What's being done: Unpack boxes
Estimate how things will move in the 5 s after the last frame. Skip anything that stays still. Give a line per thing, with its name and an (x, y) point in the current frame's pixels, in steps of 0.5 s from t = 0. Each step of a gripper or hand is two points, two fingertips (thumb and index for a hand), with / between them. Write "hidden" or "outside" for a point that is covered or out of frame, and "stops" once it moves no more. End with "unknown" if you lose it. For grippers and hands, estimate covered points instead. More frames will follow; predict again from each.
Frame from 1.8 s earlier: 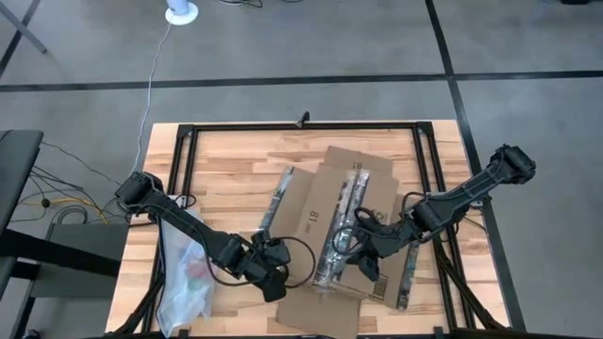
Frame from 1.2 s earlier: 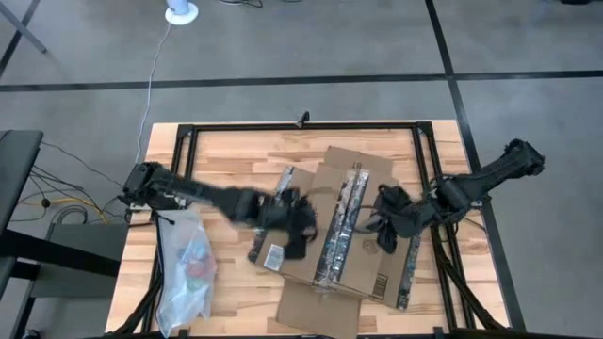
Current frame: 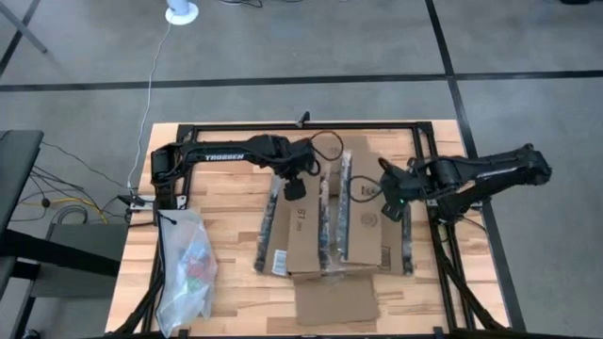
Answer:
gray utility knife: hidden hidden hidden hidden hidden hidden (357, 153) (351, 153) (343, 149) stops
left gripper: (303, 185)/(302, 173) (326, 198)/(322, 187) (315, 166)/(312, 156) (304, 185)/(302, 175) (298, 194)/(295, 184) (302, 198)/(304, 187) (328, 186)/(323, 167) (344, 171)/(339, 149) (344, 166)/(340, 144) stops
right gripper: (384, 199)/(383, 188) (380, 184)/(376, 174) (387, 228)/(384, 217) (377, 219)/(375, 208) (369, 204)/(368, 193) (361, 193)/(362, 180) (356, 171)/(356, 156) (349, 160)/(349, 144) (341, 157)/(341, 141) stops

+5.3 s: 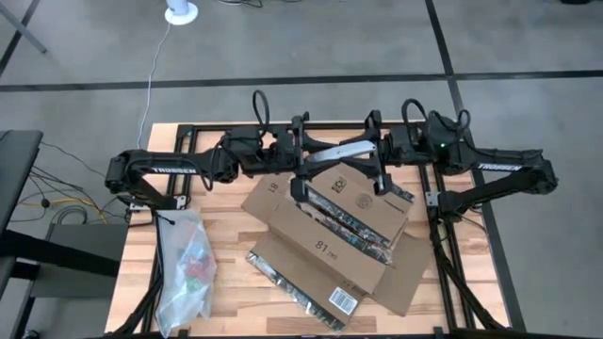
gray utility knife: (341, 152) (328, 144) (323, 146) (324, 153) stops
left gripper: (341, 161)/(339, 146) (328, 153)/(326, 138) (323, 154)/(321, 141) (324, 160)/(322, 147) stops
right gripper: (340, 159)/(339, 143) (333, 171)/(334, 147) (332, 169)/(333, 146) (323, 174)/(326, 147) (321, 172)/(322, 146) (319, 170)/(319, 145) (319, 170)/(319, 144) (319, 167)/(319, 146) stops

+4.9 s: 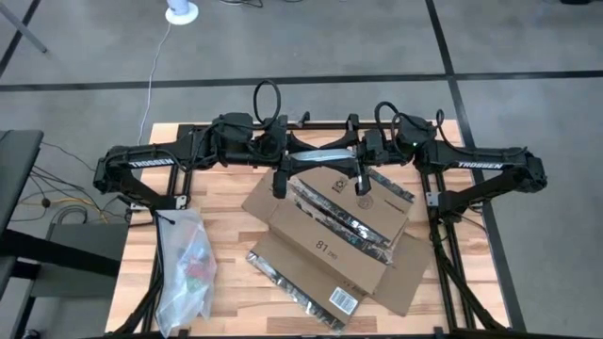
gray utility knife: (323, 154) (325, 154) (337, 147) (350, 139) (364, 152) (358, 161) (358, 158) (350, 170) (347, 169) stops
left gripper: (321, 163)/(319, 149) (322, 163)/(320, 149) (320, 167)/(318, 151) (317, 172)/(315, 152) (317, 179)/(313, 159) (324, 189)/(321, 169) (330, 185)/(327, 166) (335, 178)/(330, 158) (339, 183)/(334, 164) stops
right gripper: (320, 164)/(320, 148) (322, 164)/(321, 148) (334, 155)/(334, 139) (347, 146)/(348, 131) (360, 159)/(362, 144) (355, 168)/(356, 154) (353, 166)/(354, 152) (343, 177)/(343, 164) stops

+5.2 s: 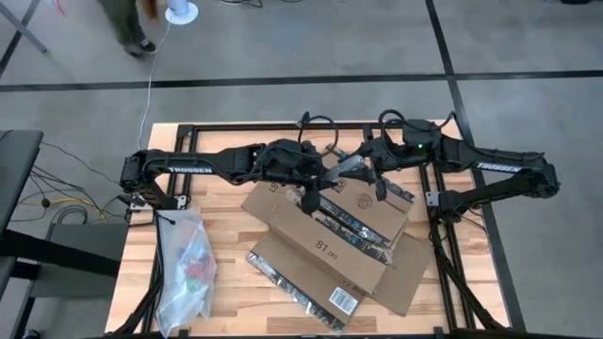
gray utility knife: (343, 169) (333, 172) (323, 176) (316, 177) (315, 175) (320, 173) (326, 170) (328, 172) (329, 174) (330, 196) (329, 207)
left gripper: (338, 185)/(333, 171) (328, 184)/(324, 172) (318, 184)/(316, 173) (313, 183)/(312, 172) (312, 181)/(312, 171) (313, 179)/(313, 169) (314, 177)/(314, 167) (312, 181)/(312, 169) (309, 186)/(310, 172) (310, 185)/(309, 174) (311, 197)/(310, 186)
right gripper: (338, 174)/(338, 161) (332, 180)/(332, 165) (326, 185)/(326, 170) (329, 184)/(329, 168) (334, 180)/(335, 164) (336, 179)/(336, 163) (337, 178)/(337, 162) (336, 178)/(336, 165) (334, 179)/(334, 169) (333, 200)/(331, 191) (332, 211)/(328, 202)
human hand: outside outside (266, 53)/(260, 57) (352, 82)/(345, 86) (438, 111)/(431, 115) outside outside outside outside outside outside

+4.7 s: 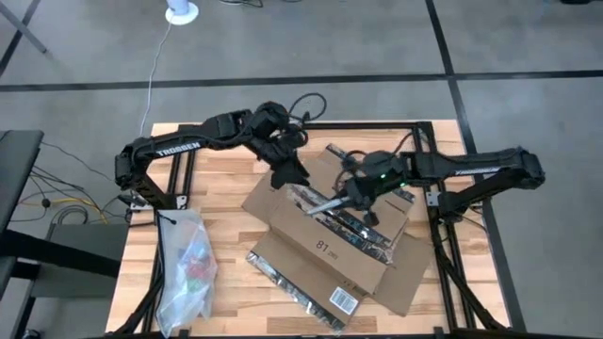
gray utility knife: (330, 204) (328, 208) (326, 212) (326, 217) (325, 221) (325, 221) (325, 221) (326, 213) (324, 211) (321, 204) (314, 182)
left gripper: (310, 185)/(309, 174) (311, 206)/(310, 194) (312, 227)/(312, 214) (312, 231)/(313, 219) (312, 231)/(314, 221) (312, 231)/(314, 221) (311, 232)/(313, 222) (311, 234)/(313, 224) (311, 229)/(313, 216) (311, 219)/(312, 203) (308, 191)/(307, 180)
right gripper: (333, 209)/(330, 200) (331, 213)/(327, 203) (329, 217)/(325, 207) (330, 220)/(325, 211) (332, 223)/(327, 215) (332, 223)/(327, 215) (332, 223)/(327, 215) (329, 218)/(324, 208) (326, 218)/(321, 207) (328, 208)/(323, 195) (337, 175)/(337, 160)

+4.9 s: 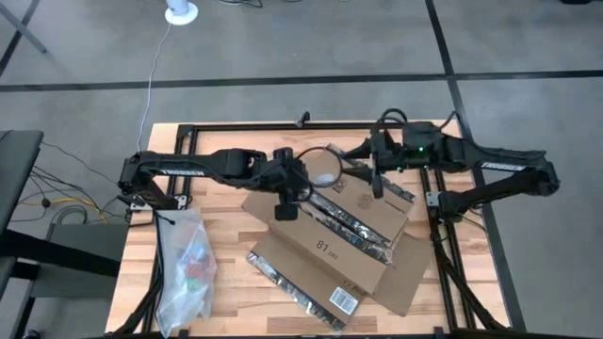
gray utility knife: (315, 182) (309, 186) (310, 184) (311, 182) (312, 182) (312, 182) (312, 182) (312, 182) (312, 182) (325, 174) (357, 157)
right gripper: (342, 170)/(342, 155) (318, 192)/(319, 177) (314, 191)/(315, 175) (311, 190)/(310, 174) (309, 189)/(307, 174) (307, 189)/(305, 175) (305, 189)/(302, 176) (305, 189)/(302, 176) (305, 188)/(302, 176) (318, 181)/(316, 169) (351, 165)/(351, 152)

